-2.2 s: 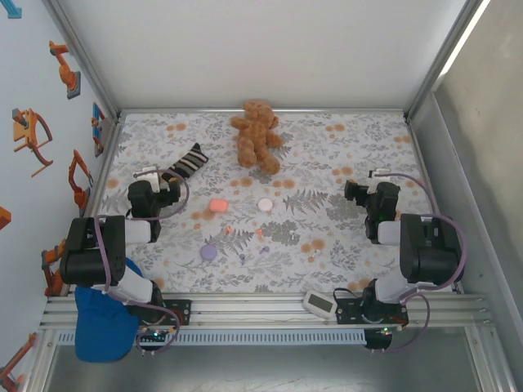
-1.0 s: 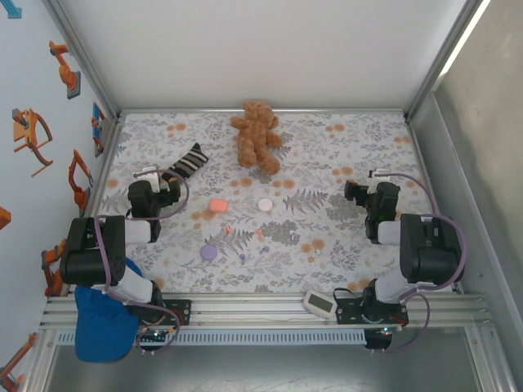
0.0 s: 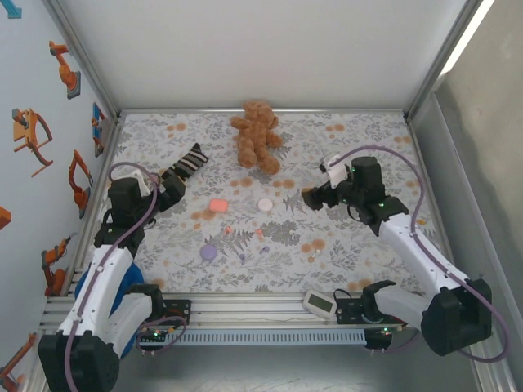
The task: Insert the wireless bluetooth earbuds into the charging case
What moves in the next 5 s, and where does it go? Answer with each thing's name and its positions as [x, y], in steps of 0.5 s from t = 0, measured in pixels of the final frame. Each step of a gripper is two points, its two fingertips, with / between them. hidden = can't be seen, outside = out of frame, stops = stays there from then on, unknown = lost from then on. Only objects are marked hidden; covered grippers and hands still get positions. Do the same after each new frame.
white round charging case: [265, 204] [265, 204] [265, 204] [265, 204] [265, 204] [266, 201] [268, 197] hidden hidden [295, 208] [293, 210]
robot's left gripper: [156, 194]/[179, 183] [159, 214]/[180, 202] [156, 220]/[178, 207] [156, 221]/[179, 208] [157, 220]/[179, 207] [156, 220]/[179, 207] [161, 218]/[182, 206] [192, 206]/[206, 200] [244, 206]/[255, 209] [267, 210]/[277, 215] [277, 212]/[286, 218]
robot's right gripper: [304, 190]/[326, 174] [279, 209]/[284, 184] [270, 214]/[270, 190] [268, 215]/[267, 193] [267, 216]/[265, 196] [267, 213]/[265, 201] [268, 212]/[268, 200] [273, 203]/[276, 189] [285, 213]/[290, 198] [292, 217]/[298, 203] [289, 219]/[295, 205]

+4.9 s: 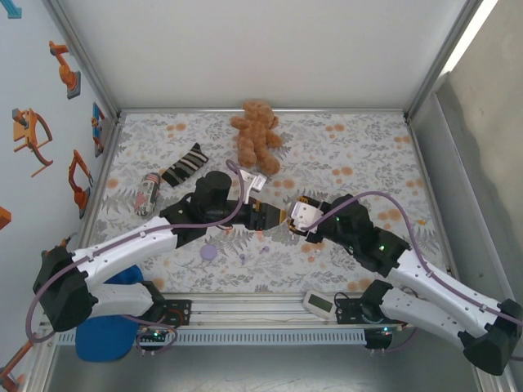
white round charging case: [293, 210] hidden hidden hidden [253, 189] [255, 194] [258, 199] [260, 205] [259, 202] [258, 204] [254, 207]
robot's left gripper: [276, 211]/[285, 217] [282, 212]/[289, 217] [286, 214]/[291, 217] [286, 213]/[289, 215] [258, 197]/[261, 199] [247, 194]/[249, 198] [255, 206]/[256, 211] [258, 208]/[259, 213] [259, 208]/[260, 214] [257, 210]/[258, 216] [251, 213]/[253, 219]
robot's right gripper: [290, 219]/[295, 204] [287, 220]/[293, 205] [286, 218]/[292, 204] [284, 221]/[293, 201] [281, 228]/[297, 197] [281, 219]/[297, 193] [267, 211]/[275, 184] [264, 206]/[273, 183] [264, 197]/[274, 175] [269, 190]/[283, 170] [286, 195]/[304, 187]

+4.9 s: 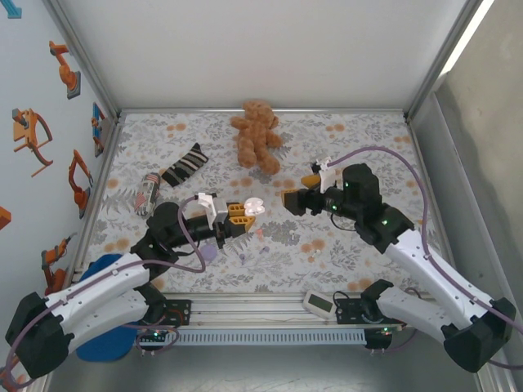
white earbud: [293, 234] [293, 234] [293, 234] [293, 234] [293, 234] [293, 234] [293, 235] hidden [288, 203] [277, 202] [263, 201]
robot's right gripper: [282, 193]/[300, 182] [291, 208]/[305, 207] [290, 226]/[301, 226] [290, 231]/[298, 232] [289, 235]/[295, 235] [289, 233]/[294, 234] [290, 234]/[293, 234] [290, 233]/[292, 233] [290, 212]/[291, 212] [281, 196]/[282, 195] [264, 205]/[265, 203]

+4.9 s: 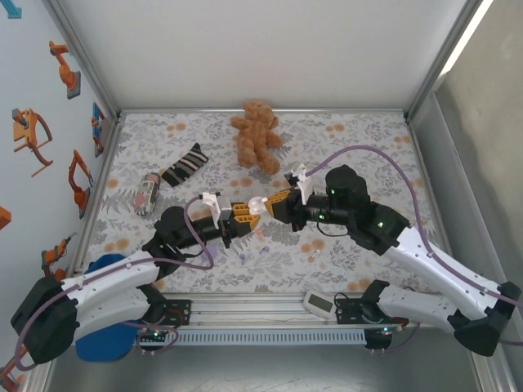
white earbud: [264, 201] [259, 202] [254, 203] [254, 203] [254, 204] [254, 206] stops
robot's right gripper: [266, 204]/[268, 203] [257, 207]/[258, 205] [255, 206]/[257, 204] [255, 207]/[257, 205] [256, 207]/[257, 205] [256, 209]/[257, 207] [256, 210]/[257, 208] [255, 210]/[257, 208] [258, 213]/[261, 209] [264, 210]/[272, 202] [284, 206]/[306, 195]

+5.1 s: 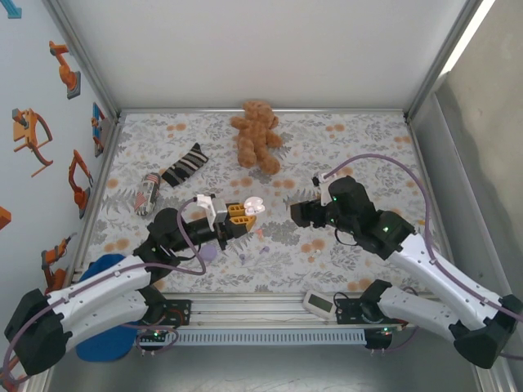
robot's right gripper: [293, 207]/[316, 200] [309, 241]/[330, 243] [306, 248]/[324, 250] [304, 250]/[322, 252] [304, 249]/[320, 251] [301, 247]/[317, 250] [303, 247]/[316, 249] [305, 248]/[315, 249] [307, 249]/[315, 249] stops

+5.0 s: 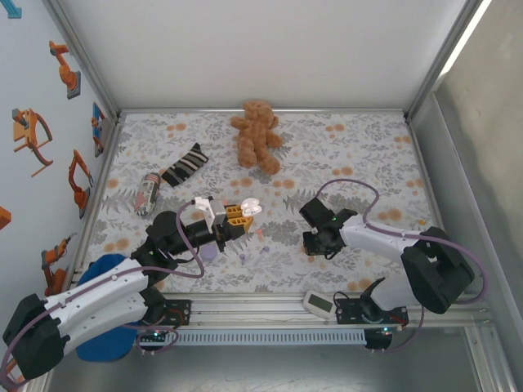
white round charging case: [251, 207] [253, 207] [260, 203] [267, 192] [271, 188] [271, 187] [271, 186] [272, 186] [272, 186] [270, 187] [266, 187]
white earbud: [248, 208] [249, 209] [257, 205] [265, 195] [269, 190] [269, 189] [269, 189] [269, 189] [269, 189] [267, 189] [264, 189]
white earbud: hidden hidden hidden hidden [280, 184] [275, 183] [272, 184] [271, 184] [271, 184] [268, 184] [264, 185]
robot's left gripper: [249, 214]/[251, 219] [251, 214]/[253, 220] [258, 209]/[260, 215] [267, 200]/[269, 205] [271, 195]/[273, 200] [271, 193]/[273, 199] [271, 193]/[273, 198] [272, 193]/[274, 199] [272, 193]/[274, 199] [271, 193]/[273, 199] [266, 194]/[268, 200]
robot's right gripper: [309, 250]/[314, 249] [305, 241]/[310, 241] [305, 205]/[310, 205] [296, 184]/[301, 183] [284, 179]/[288, 178] [278, 178]/[282, 177] [275, 179]/[279, 177] [274, 182]/[279, 180] [273, 184]/[281, 182] [280, 177]/[302, 169] [282, 174]/[310, 164]

